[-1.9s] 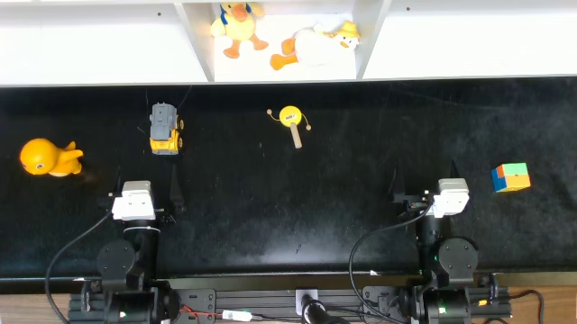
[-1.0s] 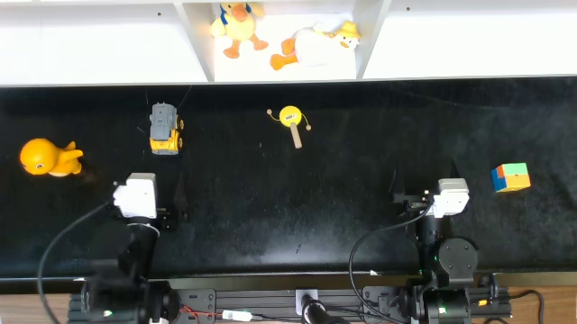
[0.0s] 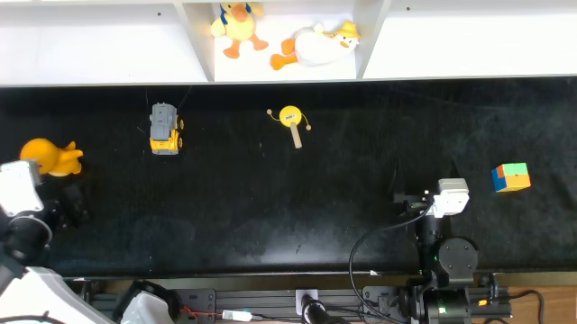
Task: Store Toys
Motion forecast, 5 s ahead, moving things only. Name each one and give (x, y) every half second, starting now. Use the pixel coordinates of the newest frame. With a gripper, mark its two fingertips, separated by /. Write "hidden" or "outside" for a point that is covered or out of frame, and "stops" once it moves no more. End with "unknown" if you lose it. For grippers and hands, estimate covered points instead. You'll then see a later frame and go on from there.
yellow rubber dinosaur toy: (50, 157) (50, 157) (50, 153) (44, 134) (48, 106) (55, 71) (49, 54) (52, 50) (56, 46) stops
robot's left gripper: (39, 190)/(87, 179) (8, 181)/(59, 170) (29, 162)/(51, 158) (30, 155)/(40, 153) (33, 109)/(44, 107) (39, 78)/(50, 75) (30, 58)/(42, 55) (36, 56)/(48, 53) (42, 48)/(65, 44) (38, 59)/(84, 51) (78, 123)/(124, 117)

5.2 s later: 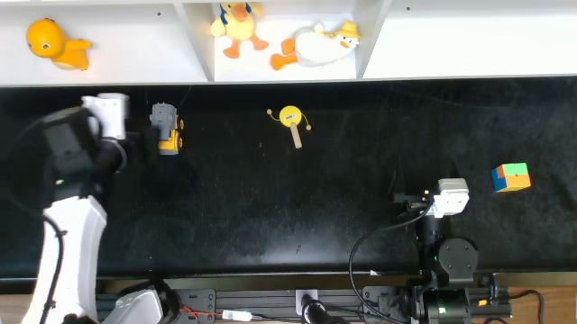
grey and yellow toy truck: (166, 129) (166, 129) (167, 128) (163, 131) (153, 123) (153, 85) (160, 51) stops
robot's left gripper: (113, 130)/(158, 130) (142, 133)/(184, 134) (156, 133)/(177, 132) (153, 140)/(171, 140) (140, 139)/(160, 139) (135, 76)/(155, 76) (135, 60)/(178, 61) (108, 125)/(158, 122) (112, 167)/(163, 163) stops

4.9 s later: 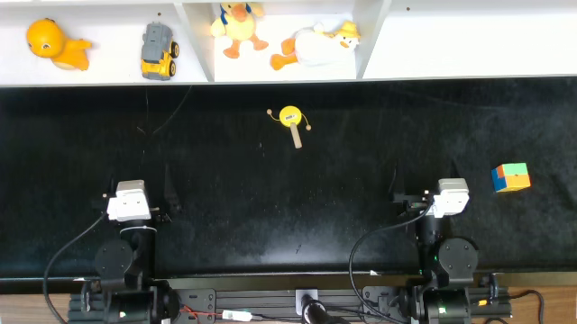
yellow rattle drum with wooden handle: (291, 123) (291, 123) (291, 123) hidden hidden hidden hidden hidden hidden hidden (404, 45)
robot's right gripper: (400, 162)/(452, 160) (390, 194)/(437, 188) (377, 171)/(426, 157) (313, 155)/(355, 141) (278, 134)/(319, 128) (282, 139)/(316, 135) (298, 139)/(305, 139) (346, 154)/(351, 154) (424, 152)/(430, 153) (421, 76)/(427, 76) (403, 64)/(413, 63)

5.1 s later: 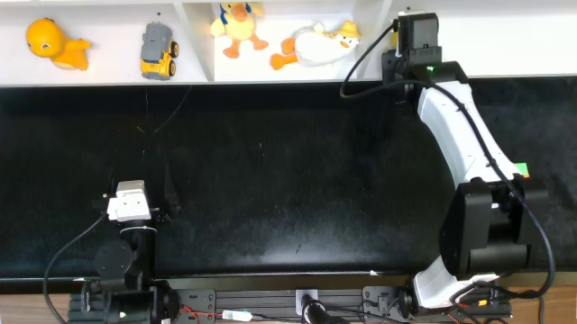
multicoloured puzzle cube: (511, 177) (511, 177) (511, 177) (511, 177) (511, 177) (511, 177) (511, 177) (511, 177) (509, 177) (518, 132) (516, 73)
robot's right gripper: (399, 63)/(417, 61) (395, 98)/(443, 92) (405, 167)/(456, 161) (413, 171)/(462, 163) (496, 182)/(550, 182) (504, 196)/(553, 194) (497, 180)/(542, 181) (496, 179)/(537, 181) (501, 178)/(523, 179) (508, 137)/(532, 140) (511, 67)/(535, 71)

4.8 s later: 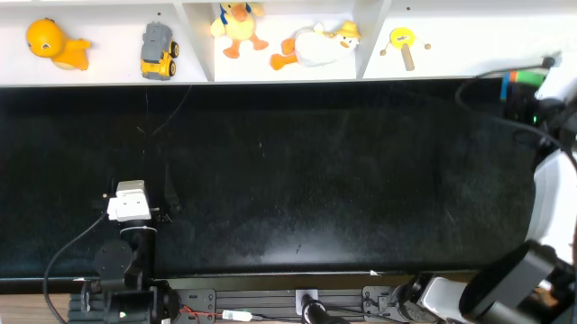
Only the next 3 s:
multicoloured puzzle cube: (523, 88) (506, 50) (491, 50) stops
robot's right gripper: (513, 87)/(538, 90) (499, 49)/(521, 51) (484, 66)/(529, 75) (424, 135)/(471, 136) (405, 164)/(454, 164) (412, 160)/(464, 162) (412, 160)/(464, 162)

